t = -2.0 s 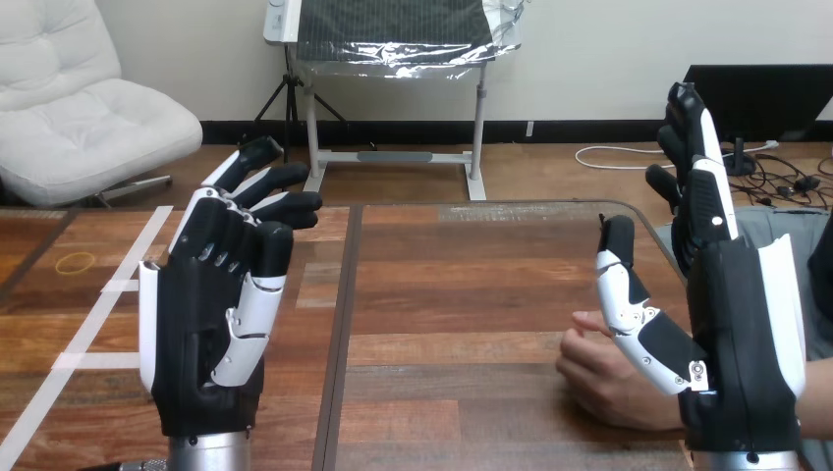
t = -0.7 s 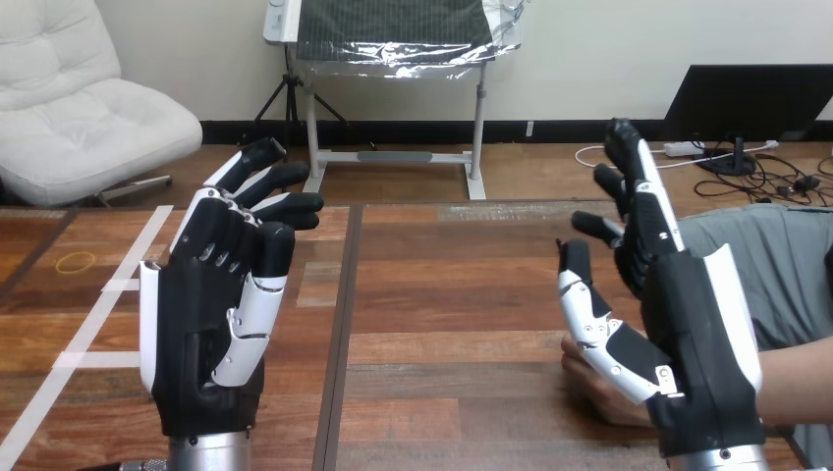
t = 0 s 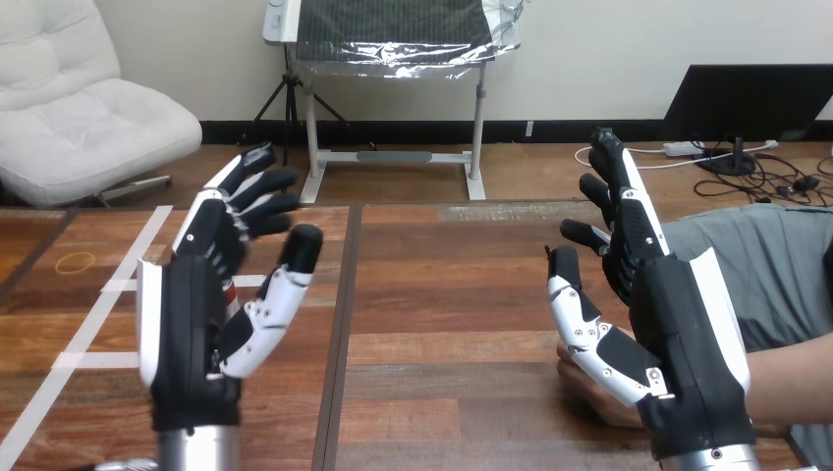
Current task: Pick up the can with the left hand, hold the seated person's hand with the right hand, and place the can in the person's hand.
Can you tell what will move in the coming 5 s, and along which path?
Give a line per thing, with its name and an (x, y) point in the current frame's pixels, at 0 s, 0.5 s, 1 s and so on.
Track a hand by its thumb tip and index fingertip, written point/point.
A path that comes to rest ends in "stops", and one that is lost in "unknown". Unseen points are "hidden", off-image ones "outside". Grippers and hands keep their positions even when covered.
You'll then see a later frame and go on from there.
left robot hand: (310, 230)/(271, 150) (297, 258)/(233, 169) (235, 263)/(160, 176) (203, 256)/(124, 167) (206, 261)/(134, 174) (236, 290)/(180, 211) (258, 299)/(217, 215) (272, 301)/(238, 216) (272, 301)/(242, 215) (267, 311)/(240, 225) (254, 324)/(231, 242)
right robot hand: (561, 248)/(601, 130) (564, 247)/(604, 130) (569, 246)/(609, 129) (571, 245)/(611, 128) (575, 241)/(615, 125) (581, 234)/(621, 117) (585, 231)/(618, 116) (592, 228)/(614, 117) (595, 224)/(607, 118) (596, 222)/(599, 122) (600, 222)/(594, 128)

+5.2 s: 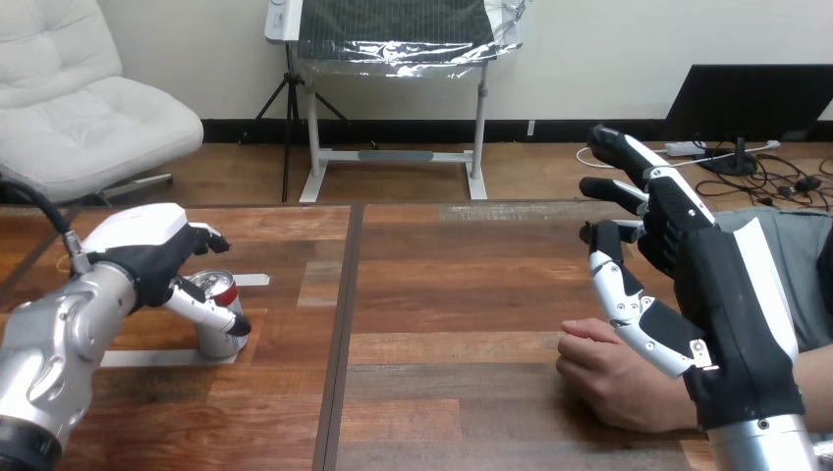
left robot hand: (247, 328)/(226, 248) (237, 342)/(220, 271) (236, 345)/(221, 275) (234, 347)/(221, 280) (237, 326)/(227, 267) (240, 305)/(233, 255) (243, 289)/(237, 243) (246, 281)/(239, 235) (245, 289)/(239, 239) (240, 317)/(235, 252) (249, 332)/(235, 246)
right robot hand: (603, 223)/(592, 130) (601, 224)/(581, 142) (600, 226)/(573, 152) (599, 229)/(566, 161) (601, 227)/(569, 161) (604, 225)/(572, 160) (605, 224)/(572, 162) (605, 224)/(570, 164) (603, 225)/(568, 167) stops

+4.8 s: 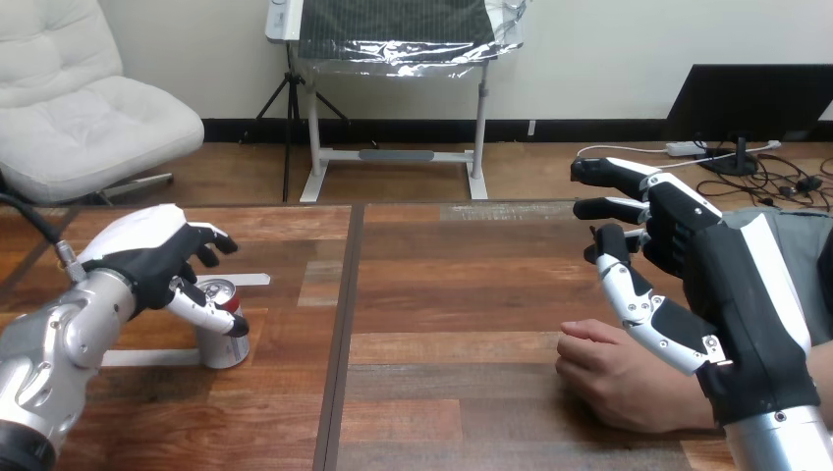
left robot hand: (246, 329)/(234, 250) (254, 337)/(237, 241) (251, 353)/(239, 252) (246, 360)/(239, 265) (239, 371)/(242, 291) (232, 366)/(242, 301) (235, 366)/(242, 303) (241, 363)/(244, 306) (246, 362)/(246, 308) stops
right robot hand: (608, 226)/(573, 169) (601, 230)/(564, 174) (599, 232)/(561, 178) (596, 233)/(557, 183) (594, 234)/(553, 189) (594, 234)/(552, 191) (593, 232)/(550, 193) (594, 232)/(551, 195) stops

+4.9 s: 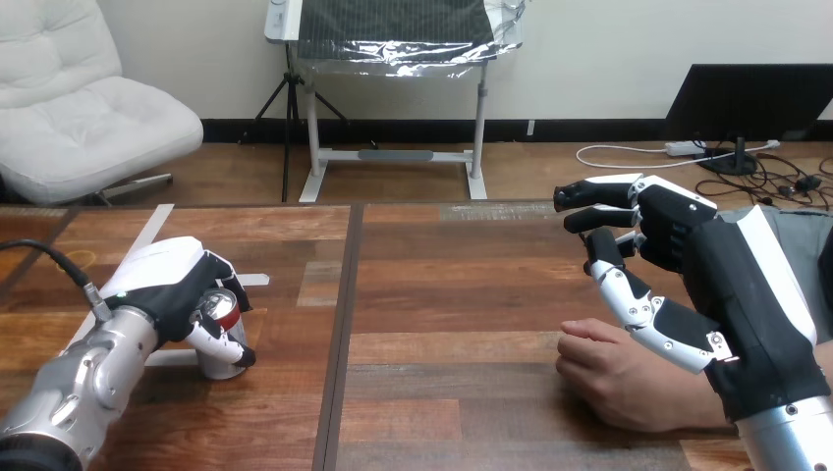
red and silver can: (219, 334) (219, 333) (221, 329) (226, 323) (250, 314) (284, 304) (319, 303) (359, 297) (407, 252) (439, 220) (443, 212)
left robot hand: (252, 360)/(249, 308) (252, 359)/(249, 308) (254, 354)/(248, 303) (259, 347)/(251, 295) (281, 339)/(275, 286) (314, 332)/(310, 276) (349, 336)/(346, 280) (388, 332)/(387, 273) (445, 290)/(439, 227) (484, 259)/(475, 192) (493, 249)/(484, 183)
right robot hand: (599, 230)/(554, 199) (599, 230)/(554, 199) (598, 231)/(554, 200) (597, 232)/(554, 200) (595, 235)/(556, 200) (591, 239)/(558, 200) (566, 282)/(566, 210) (581, 344)/(587, 229) (639, 352)/(633, 236) (693, 371)/(673, 252) (735, 411)/(699, 292)

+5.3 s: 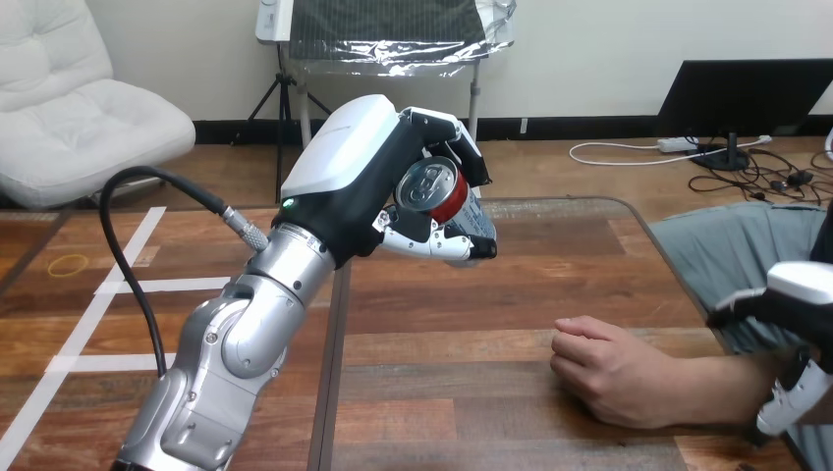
red and silver can: (444, 212) (445, 214) (446, 217) (446, 218) (446, 219) (446, 219) (444, 222) (443, 223) (440, 225) stops
left robot hand: (495, 248)/(485, 183) (496, 250)/(485, 184) (496, 254)/(485, 189) (496, 255)/(485, 190) (496, 255)/(485, 190) (495, 256)/(485, 191) (493, 257)/(484, 193) (491, 259)/(482, 195) (488, 261)/(479, 197) stops
right robot hand: (755, 438)/(708, 323) (764, 453)/(713, 345) (777, 457)/(724, 354) (767, 460)/(719, 357) (760, 459)/(714, 358) (751, 454)/(713, 358) (740, 456)/(709, 359) stops
person's hand: (554, 323)/(568, 341) (555, 323)/(568, 341) (558, 323)/(570, 341) (557, 323)/(569, 341) (556, 323)/(569, 342) (555, 323)/(568, 341) (554, 323)/(568, 341) (556, 324)/(569, 342) (558, 321)/(566, 340) (561, 317)/(562, 337) (569, 308)/(552, 336)

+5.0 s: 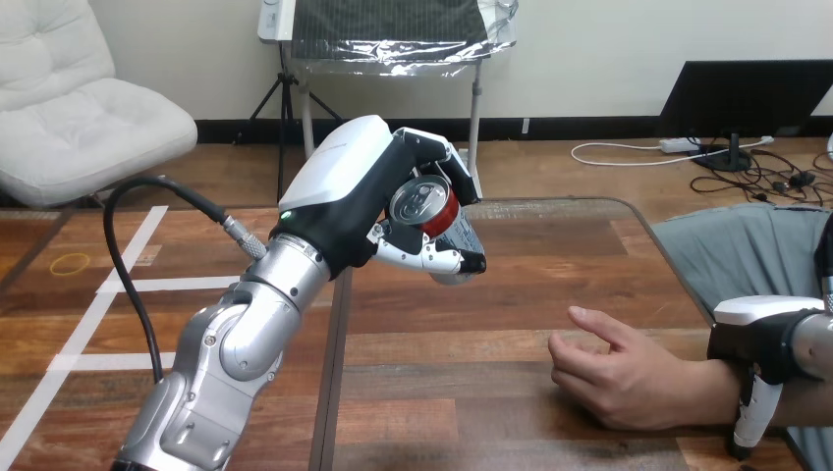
red and silver can: (437, 229) (435, 231) (434, 233) (433, 233) (438, 227) (451, 219) (467, 230) (485, 243) (499, 246) (508, 244) (517, 242)
left robot hand: (484, 264)/(476, 200) (481, 266)/(473, 203) (479, 267)/(470, 206) (477, 266)/(468, 207) (483, 258)/(473, 200) (497, 249)/(485, 193) (513, 261)/(502, 204) (530, 273)/(520, 216) (543, 278)/(534, 221) (550, 276)/(541, 219) (557, 275)/(548, 216)
right robot hand: (738, 458)/(709, 362) (737, 457)/(708, 362) (736, 456)/(707, 362) (735, 455)/(706, 360) (731, 449)/(702, 353) (727, 434)/(698, 342) (721, 413)/(693, 320) (712, 392)/(683, 297) (704, 377)/(674, 281) (699, 367)/(668, 271) (695, 356)/(661, 261)
person's hand: (569, 308)/(552, 336) (570, 307)/(548, 336) (572, 307)/(543, 337) (573, 304)/(536, 338) (576, 293)/(518, 343) (577, 280)/(499, 346) (582, 252)/(486, 330) (577, 229)/(475, 310) (563, 220)/(471, 298) (552, 212)/(475, 284) (540, 203)/(480, 271)

